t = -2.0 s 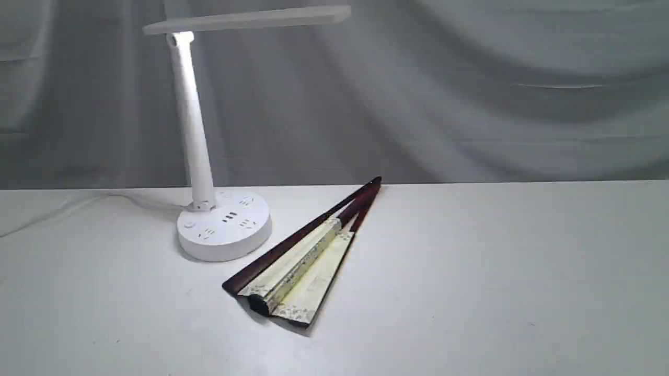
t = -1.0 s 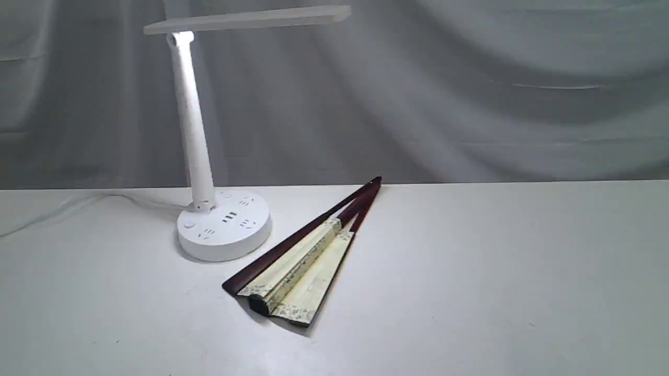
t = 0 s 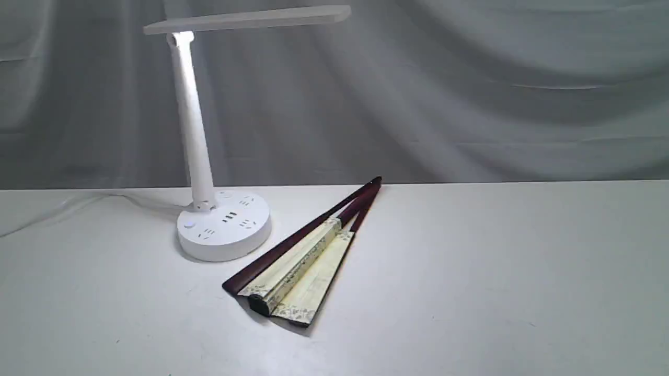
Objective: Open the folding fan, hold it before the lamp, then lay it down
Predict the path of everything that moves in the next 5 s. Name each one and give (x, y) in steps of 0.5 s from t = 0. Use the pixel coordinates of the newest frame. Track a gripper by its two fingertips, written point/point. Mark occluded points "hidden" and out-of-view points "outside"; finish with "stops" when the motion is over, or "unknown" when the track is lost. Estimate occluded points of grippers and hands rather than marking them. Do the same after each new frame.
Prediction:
robot's left gripper: outside outside outside (16, 300)/(46, 296) (84, 310)/(108, 307) (153, 305)/(177, 307) (196, 282)/(234, 287) (237, 257)/(272, 261) (261, 273)/(293, 278) (285, 268)/(315, 274) (283, 277)/(310, 288)
robot's right gripper: outside outside (665, 307)/outside (624, 253)/(664, 255) (603, 264)/(633, 267) (579, 294)/(606, 293) stops

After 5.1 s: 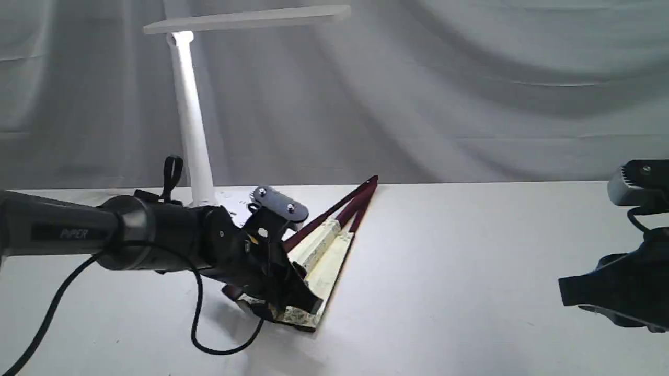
paper folding fan: (303, 263) (323, 285) (351, 316) (382, 349) (394, 362) (388, 351) (384, 344) stops
robot's left gripper: (285, 281)/(309, 296) (303, 313)/(317, 336) (299, 329)/(299, 360) (323, 346)/outside (332, 346)/(311, 375) (344, 290)/(330, 321) (348, 235)/(351, 267) (355, 223)/(374, 247) (302, 291)/(329, 302) (295, 307)/(324, 315) (294, 308)/(323, 316)
robot's right gripper: (578, 298)/(606, 297) (579, 294)/(606, 293) (579, 294)/(606, 293) (578, 299)/(605, 297) (578, 309)/(605, 306) (578, 311)/(604, 308) (561, 317)/(596, 317) (513, 322)/(549, 326) (479, 330)/(511, 336) (448, 344)/(471, 349) (426, 352)/(447, 361)

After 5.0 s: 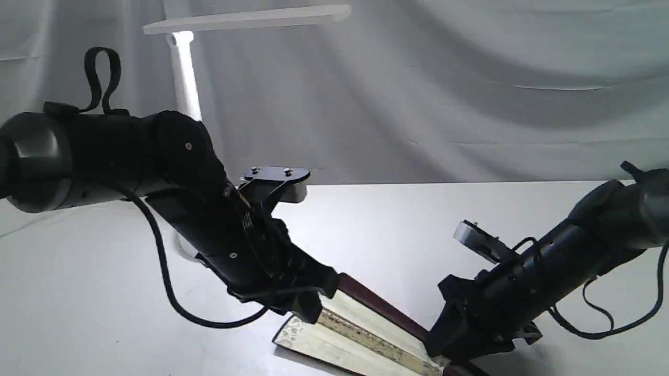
paper folding fan: (380, 343) (377, 333) (377, 298) (377, 257) (377, 246) (376, 238) (375, 236) stops
robot's left gripper: (294, 308)/(323, 316) (294, 309)/(323, 318) (294, 314)/(321, 322) (276, 279)/(276, 280) (227, 253)/(227, 253) (229, 229)/(229, 229) (262, 264)/(263, 263) (308, 271)/(319, 241) (319, 288)/(317, 252) (340, 232)/(335, 197) (343, 239)/(341, 212)
robot's right gripper: (426, 352)/(447, 361) (421, 348)/(427, 351) (397, 317)/(400, 320) (400, 254)/(402, 257) (401, 236)/(404, 239) (401, 235)/(403, 238) (401, 232)/(403, 236) (400, 232)/(402, 235) (400, 230)/(402, 234) stops

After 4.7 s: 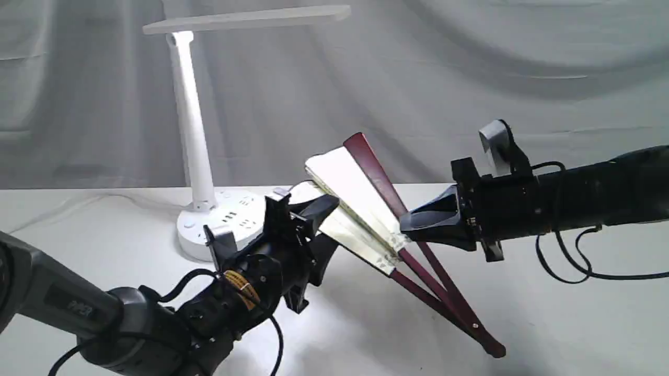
paper folding fan: (374, 232) (374, 231) (374, 230) (377, 232) (387, 238) (390, 238) (393, 234) (408, 213) (429, 195) (450, 187) (462, 195)
robot's left gripper: (341, 233)/(337, 199) (342, 233)/(342, 221) (342, 225)/(342, 223) (342, 217)/(342, 216) (349, 221)/(349, 220) (352, 225)/(352, 224) (351, 224)/(351, 223) (340, 219)/(340, 217) (325, 213)/(325, 212) (322, 213)/(322, 212) (334, 220)/(333, 219)
robot's right gripper: (400, 228)/(402, 231) (399, 226)/(401, 229) (399, 226)/(401, 229) (395, 216)/(404, 232) (391, 197)/(398, 221) (393, 201)/(396, 211) (396, 204)/(396, 208) (463, 186)/(464, 190) (519, 180)/(519, 184) (560, 183)/(560, 188) (592, 199)/(591, 203)

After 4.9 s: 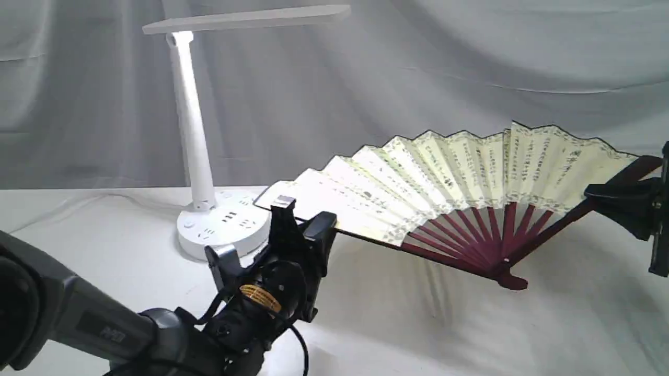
paper folding fan: (461, 196) (465, 191) (470, 185) (473, 178) (471, 169) (463, 169) (432, 168) (375, 159) (316, 144) (301, 123) (304, 114)
robot's left gripper: (332, 219)/(332, 217) (335, 211)/(335, 210) (342, 200)/(342, 198) (335, 197)/(335, 196) (332, 188)/(331, 187) (326, 188)/(326, 187) (285, 206)/(285, 205) (218, 206)/(217, 205) (152, 202)/(150, 200) (116, 184)/(114, 181) (109, 179)/(107, 176)
robot's right gripper: (583, 194)/(583, 199) (607, 201)/(606, 206) (631, 202)/(630, 207) (631, 202)/(631, 207) (632, 201)/(631, 206) (635, 188)/(634, 193) (596, 195)/(596, 201) (539, 167)/(539, 173) (500, 144)/(500, 150) (492, 105)/(491, 112) (497, 86)/(497, 94)

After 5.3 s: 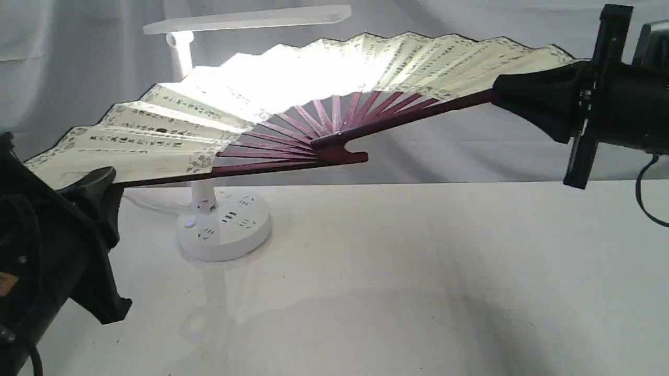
paper folding fan: (301, 110) (299, 110) (299, 110) (299, 110) (303, 114) (325, 138) (353, 163) (406, 197) (450, 229) (462, 249) (473, 265)
robot's left gripper: (107, 179)/(105, 176) (106, 180)/(104, 177) (105, 181)/(103, 178) (105, 181)/(103, 178) (106, 180)/(104, 178) (142, 198)/(140, 195) (199, 208)/(198, 206) (263, 224)/(262, 222) (302, 255)/(302, 253) (303, 287)/(303, 284) (297, 297)/(292, 260)
robot's right gripper: (497, 84)/(497, 92) (495, 85)/(494, 92) (495, 85)/(494, 92) (495, 85)/(494, 92) (495, 85)/(494, 93) (498, 106)/(498, 113) (530, 149)/(530, 156) (579, 194)/(579, 201) (606, 241)/(606, 247) (599, 273)/(599, 279) (605, 267)/(614, 306)

